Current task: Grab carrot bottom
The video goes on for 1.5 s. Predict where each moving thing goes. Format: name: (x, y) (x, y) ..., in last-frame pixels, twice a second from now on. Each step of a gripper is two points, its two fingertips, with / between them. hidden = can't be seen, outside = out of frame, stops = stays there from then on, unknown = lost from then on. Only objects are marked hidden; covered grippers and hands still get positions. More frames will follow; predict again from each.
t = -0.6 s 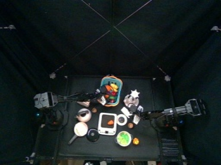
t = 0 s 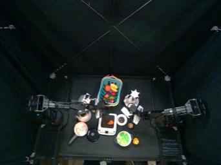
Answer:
robot's left gripper: (109, 108)/(109, 117) (108, 118)/(108, 126) (111, 119)/(111, 127) (112, 119)/(112, 127)

